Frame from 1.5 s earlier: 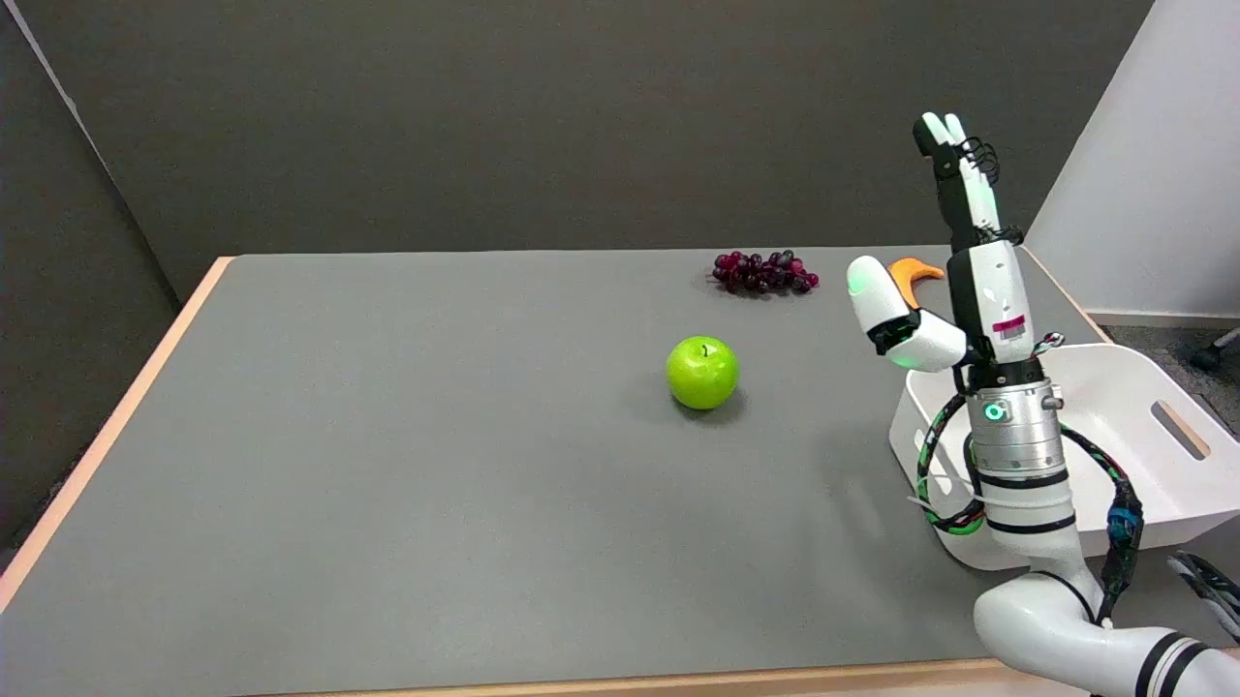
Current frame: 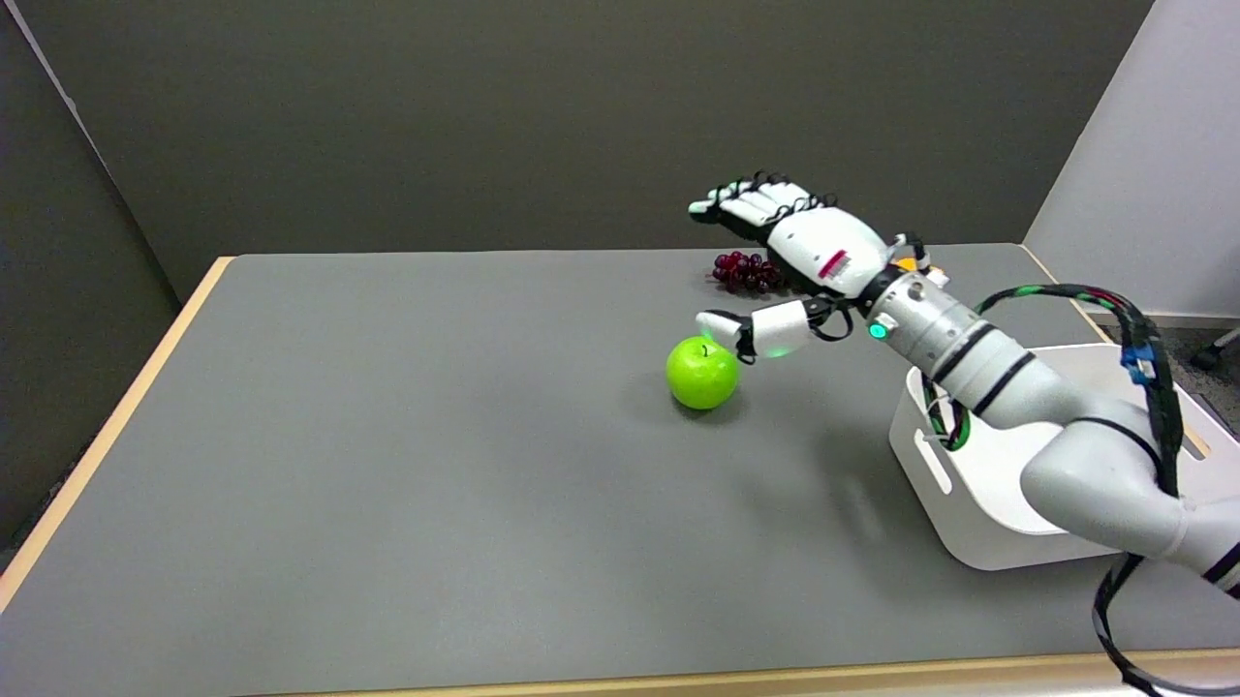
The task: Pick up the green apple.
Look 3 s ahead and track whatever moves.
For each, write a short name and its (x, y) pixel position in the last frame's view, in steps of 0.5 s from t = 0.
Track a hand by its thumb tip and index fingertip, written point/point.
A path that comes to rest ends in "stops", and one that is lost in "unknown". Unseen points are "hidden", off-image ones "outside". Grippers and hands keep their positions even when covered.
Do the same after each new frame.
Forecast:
white five-fingered robot hand: (699, 319)/(692, 211) (684, 356)/(675, 259) (668, 392)/(658, 308) (665, 399)/(656, 323) (679, 410)/(662, 337) (684, 413)/(669, 334) (679, 407)/(677, 317)

